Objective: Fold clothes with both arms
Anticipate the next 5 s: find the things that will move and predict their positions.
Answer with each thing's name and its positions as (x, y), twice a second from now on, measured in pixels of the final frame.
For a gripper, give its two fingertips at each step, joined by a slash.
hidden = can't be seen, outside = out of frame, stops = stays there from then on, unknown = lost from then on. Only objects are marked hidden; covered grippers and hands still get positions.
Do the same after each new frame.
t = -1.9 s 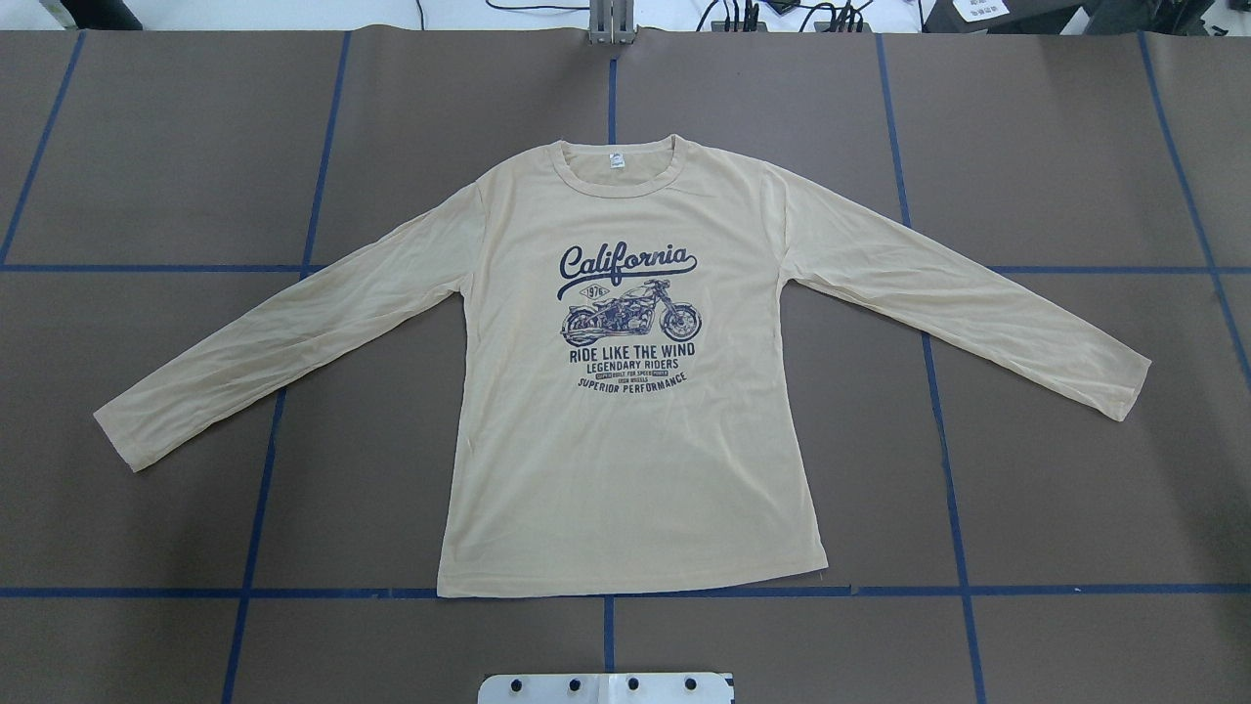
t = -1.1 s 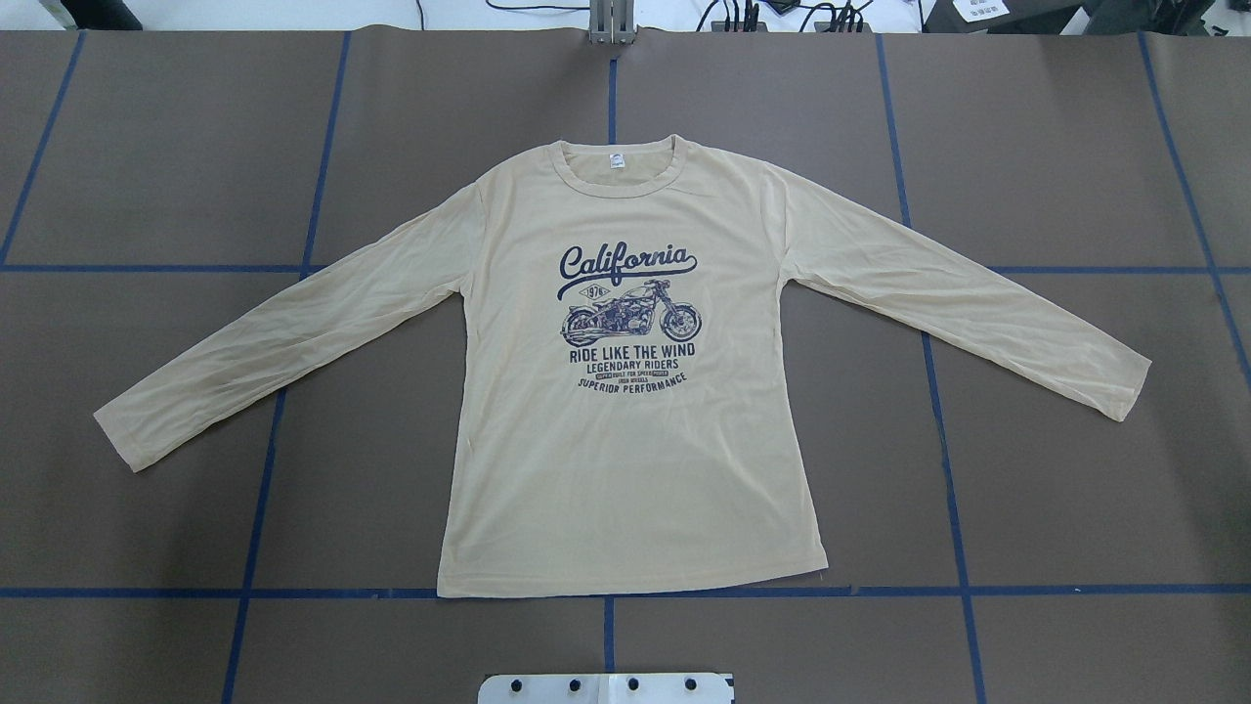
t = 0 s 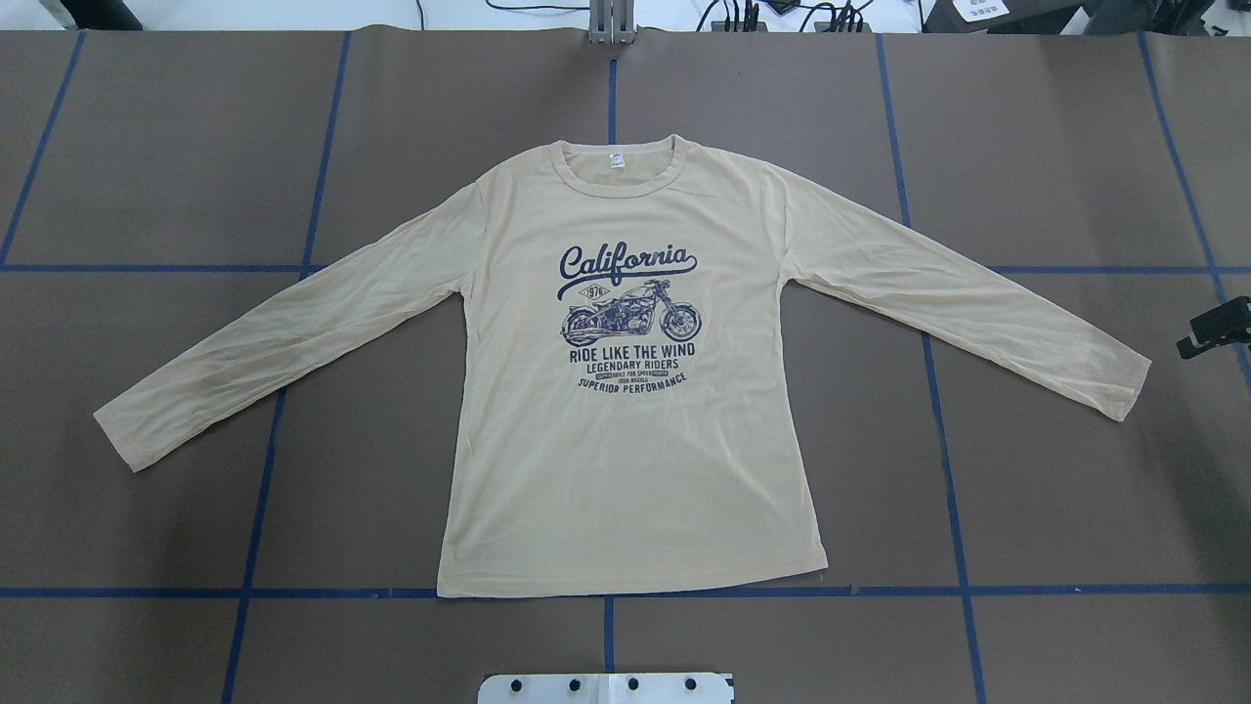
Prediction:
cream long-sleeve shirt: (618, 360) (618, 360) (618, 360) (618, 360) (618, 360) (617, 360) (615, 360) (612, 360) (598, 360) (584, 361) (574, 364)
robot's right gripper: (1184, 353)/(1249, 355) (1142, 370)/(1203, 375) (1115, 368)/(1172, 375) (1115, 365)/(1168, 372) (1120, 362)/(1163, 367) (1139, 365)/(1140, 365) (1126, 347)/(1127, 347) (1046, 286)/(1047, 286) (824, 247)/(825, 247) (655, 203)/(656, 203) (545, 213)/(546, 214)

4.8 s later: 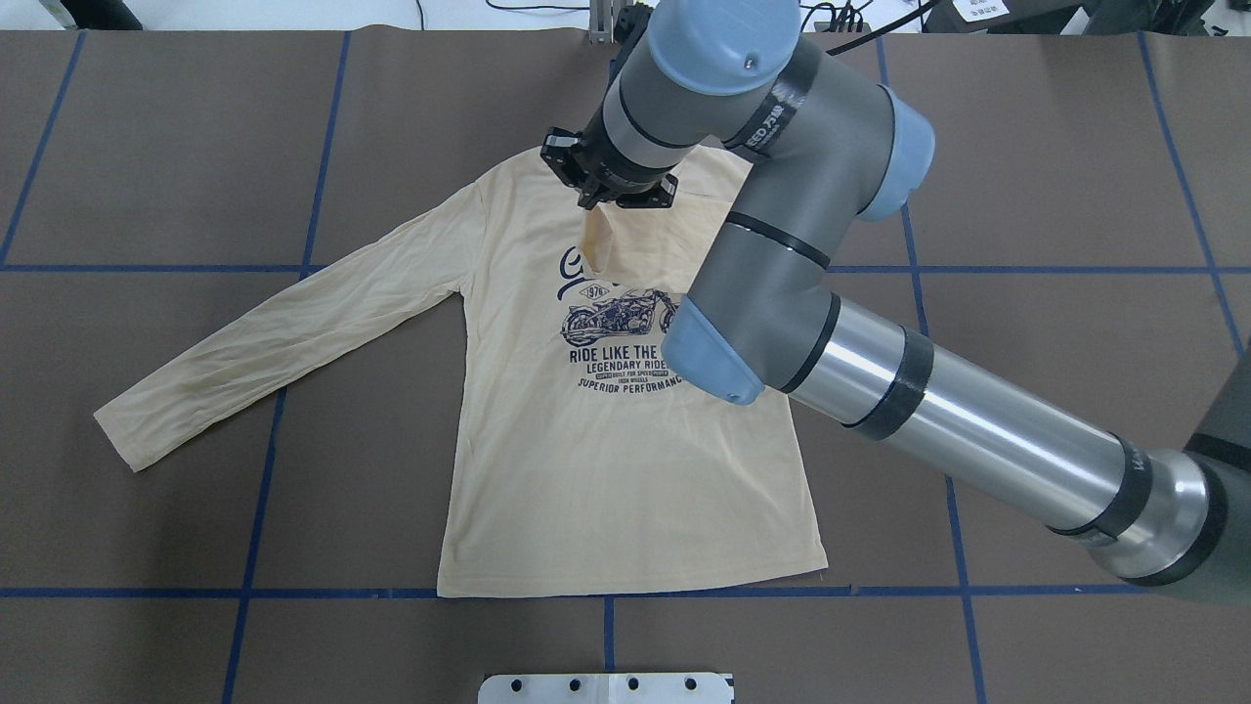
robot's left gripper: outside outside outside outside outside outside/(33, 304) (55, 365)/(112, 378) (71, 391)/(113, 400) (79, 398)/(112, 406) (86, 406)/(118, 414) (92, 410)/(117, 416)
robot's right gripper: (585, 203)/(586, 203) (498, 239)/(498, 239) (476, 288)/(476, 288) (443, 286)/(470, 293) (439, 225)/(516, 259) (628, 207)/(699, 248) (741, 201)/(809, 247) (759, 208)/(826, 253) (756, 211)/(824, 256) stops

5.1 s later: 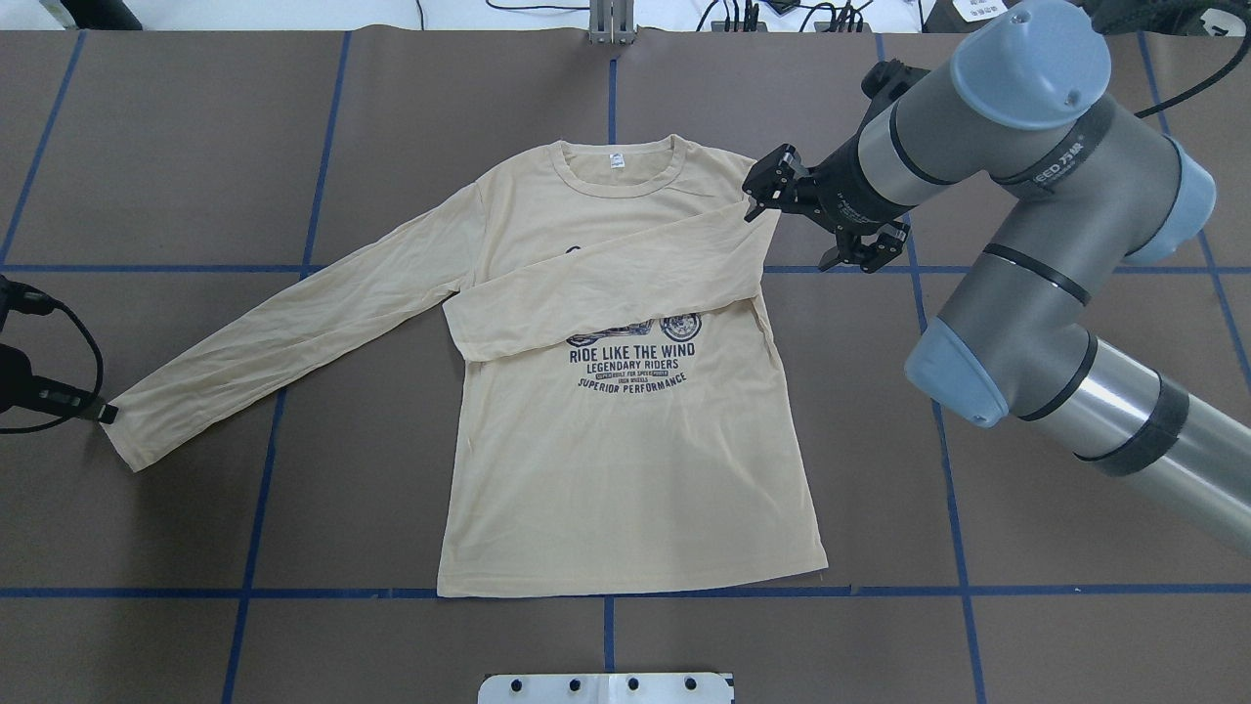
cream long-sleeve shirt: (573, 368) (573, 368) (587, 367) (600, 366) (609, 367) (617, 369) stops
robot's left gripper: (96, 411)/(114, 416) (107, 413)/(108, 413) (163, 342)/(163, 342) (403, 242)/(404, 242) (586, 248)/(587, 248) (719, 256)/(720, 256) (760, 312)/(760, 312) (769, 314)/(784, 309) (681, 318)/(751, 289) (531, 320)/(596, 299) (475, 319)/(540, 308)
robot's right gripper: (752, 218)/(819, 262) (750, 218)/(818, 263) (801, 218)/(868, 263) (901, 239)/(970, 277) (949, 245)/(1020, 279) (965, 242)/(1036, 277) (970, 242)/(1041, 276) (967, 240)/(1038, 275) (938, 253)/(1007, 292) (829, 358)/(896, 404) (771, 490)/(829, 532)

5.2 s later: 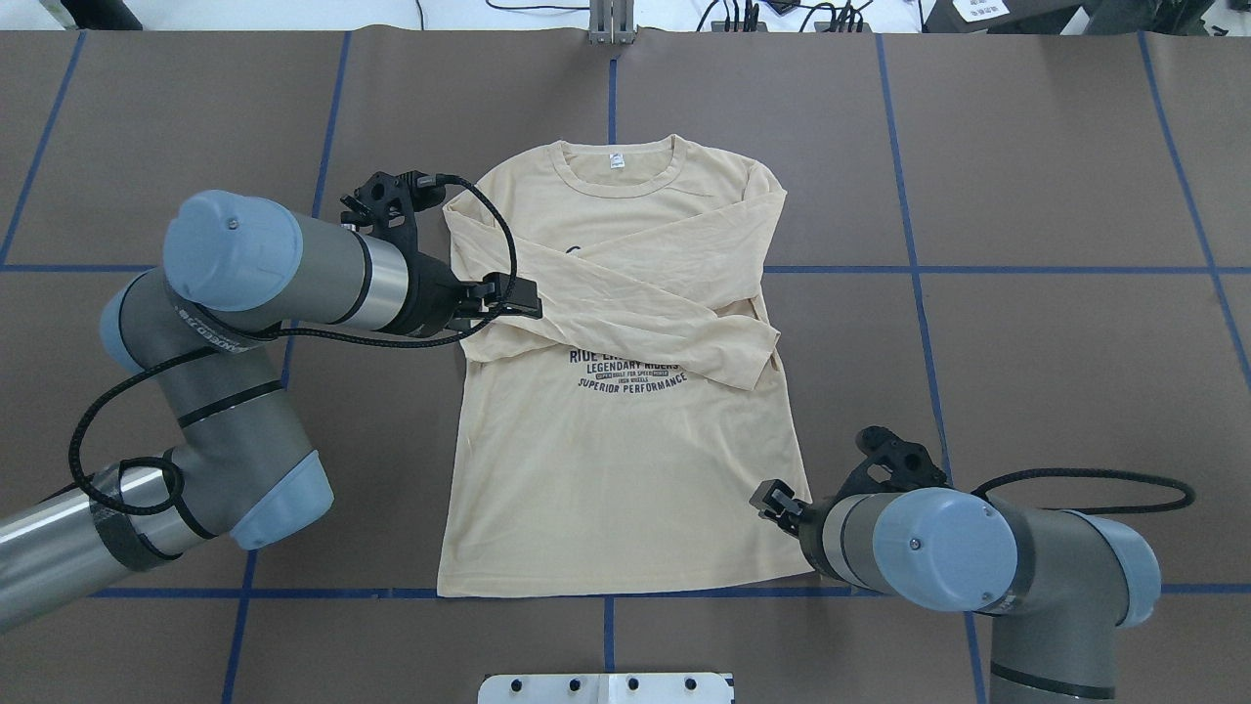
robot's left gripper: (473, 320)/(538, 309) (473, 324)/(538, 312) (473, 325)/(538, 313) (472, 325)/(538, 313) (471, 325)/(536, 313) (471, 324)/(536, 312) (471, 325)/(536, 313) (474, 334)/(538, 314) (479, 452)/(544, 425) (433, 532)/(499, 506) (441, 575)/(500, 553)
robot's right gripper: (768, 509)/(823, 551) (773, 521)/(824, 562) (792, 526)/(843, 566) (795, 529)/(841, 567) (795, 535)/(838, 571) (795, 540)/(834, 572) (810, 558)/(811, 559) (808, 561)/(809, 562) stops

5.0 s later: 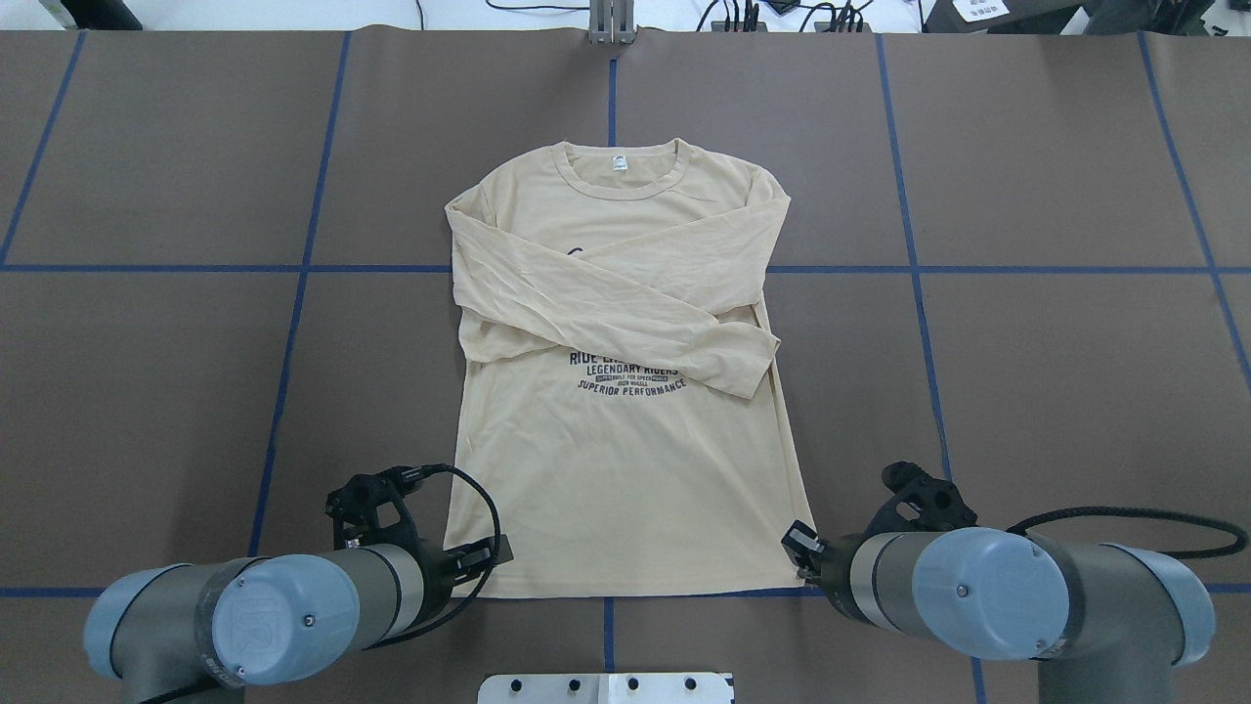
cream long-sleeve shirt: (623, 374) (623, 374) (623, 374) (623, 374) (623, 374) (623, 374) (623, 374) (623, 376) (622, 385) (618, 405) (614, 336)
robot's left gripper: (441, 573)/(500, 551) (433, 581)/(491, 560) (430, 582)/(485, 562) (441, 585)/(481, 571) (443, 591)/(478, 578) (435, 597)/(471, 584) (435, 599)/(469, 587) (451, 594)/(452, 594) (427, 625)/(427, 625) (412, 605)/(412, 605) (413, 404)/(413, 404)
robot's right gripper: (807, 570)/(808, 571) (807, 570)/(809, 571) (807, 570)/(808, 571) (806, 570)/(807, 571) (804, 570)/(805, 570) (804, 569)/(806, 570) (805, 569)/(807, 570) (807, 570)/(809, 571) (806, 583)/(807, 584) (822, 589)/(823, 590) (825, 449)/(826, 450)

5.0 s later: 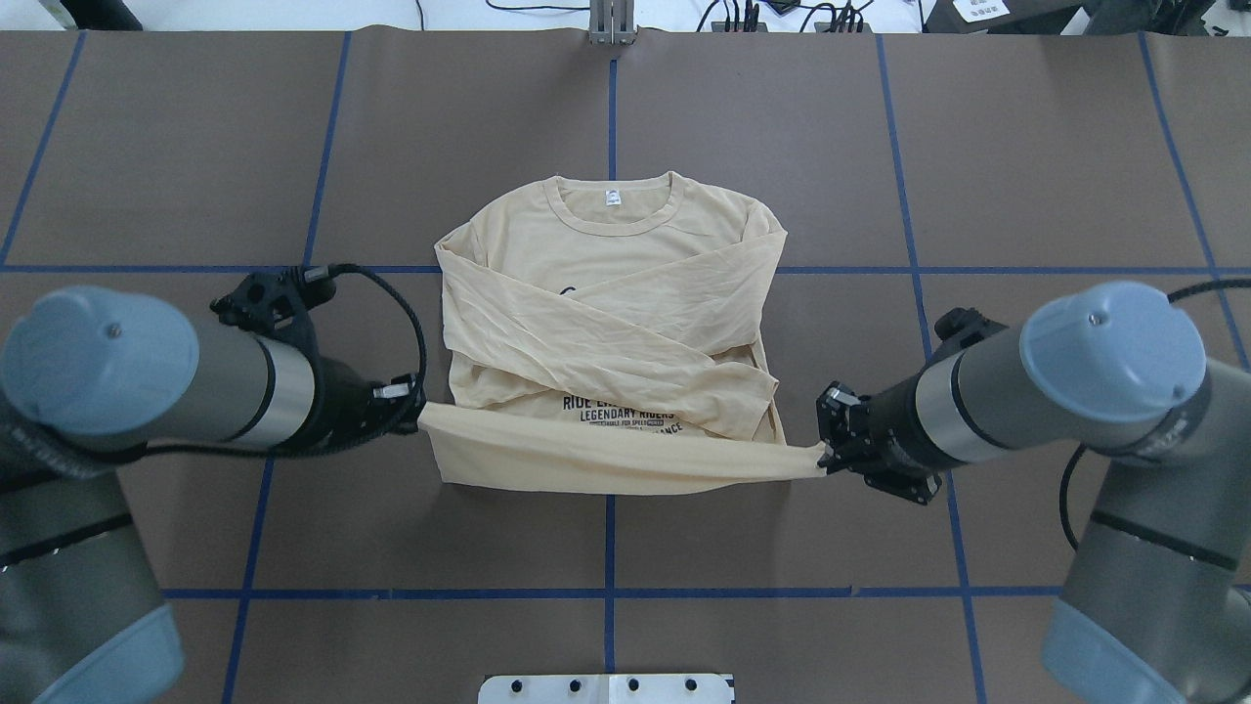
cream long-sleeve shirt: (614, 338) (612, 310) (611, 296) (610, 283) stops
robot's left gripper: (411, 423)/(411, 423) (401, 278)/(401, 278) (408, 237)/(408, 237) (417, 197)/(417, 197) (423, 189)/(423, 189) (426, 191)/(426, 191) (421, 195)/(437, 188) (417, 178)/(439, 168) (392, 173)/(415, 165) (371, 155)/(394, 149) (367, 149)/(391, 143)
robot's right gripper: (825, 464)/(826, 465) (814, 303)/(815, 304) (807, 238)/(808, 239) (796, 208)/(797, 209) (780, 206)/(781, 206) (772, 212)/(773, 212) (750, 205)/(782, 222) (742, 205)/(800, 246) (762, 262)/(816, 313) (750, 310)/(795, 366) (748, 330)/(782, 376)

